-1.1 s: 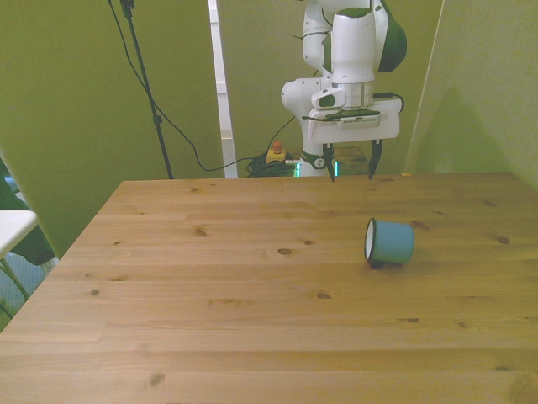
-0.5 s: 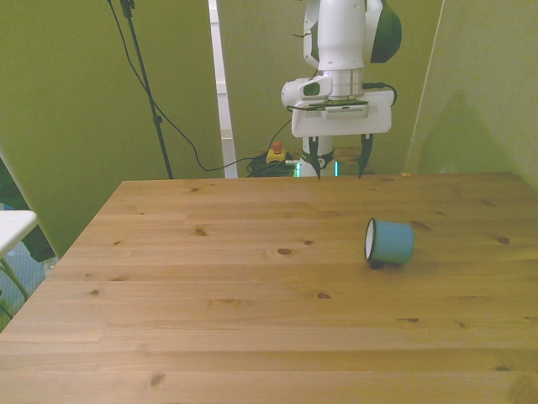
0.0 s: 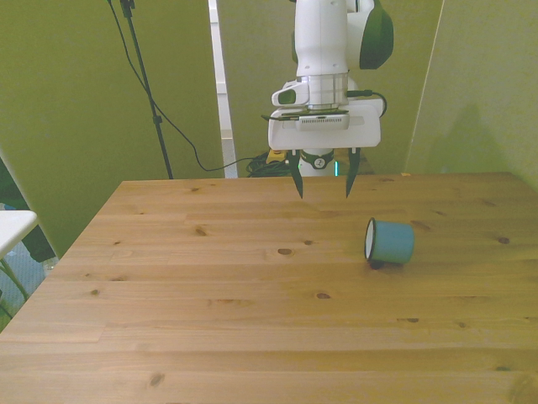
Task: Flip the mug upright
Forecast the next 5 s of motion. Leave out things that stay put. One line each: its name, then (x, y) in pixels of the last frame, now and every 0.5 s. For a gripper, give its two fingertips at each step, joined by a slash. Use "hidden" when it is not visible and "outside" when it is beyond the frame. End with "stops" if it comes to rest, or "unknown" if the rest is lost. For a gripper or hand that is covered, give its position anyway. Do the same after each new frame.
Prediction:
blue enamel mug: (389, 242) (389, 242) (389, 242) (389, 242) (389, 242) (389, 242) (390, 242) (390, 242) (395, 241) (403, 240) (404, 236)
gripper: (303, 192)/(344, 192) (325, 200)/(367, 195) (337, 222)/(375, 209) (358, 234)/(394, 215) (381, 245)/(414, 220) (388, 239)/(417, 212) (392, 232)/(420, 202) (395, 231)/(422, 201) (396, 230)/(420, 204) (398, 225)/(412, 209) (404, 216)/(405, 214)

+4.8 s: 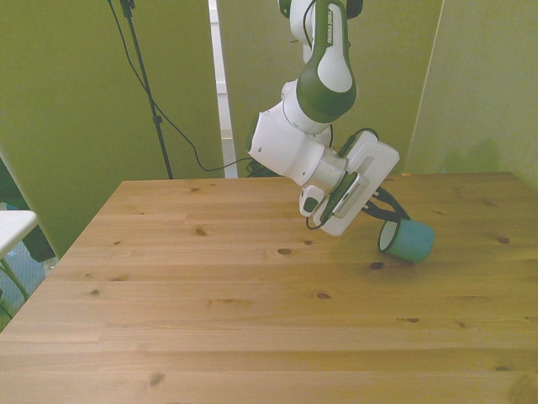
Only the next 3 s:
blue enamel mug: (406, 239) (402, 231) (383, 221) (366, 216) (353, 220) (340, 224) (336, 226)
gripper: (402, 219)/(406, 214) (405, 208)/(405, 207) (392, 197)/(392, 197) (375, 197)/(375, 196) (362, 202)/(362, 202) (357, 208)/(357, 208) (355, 211)/(362, 210)

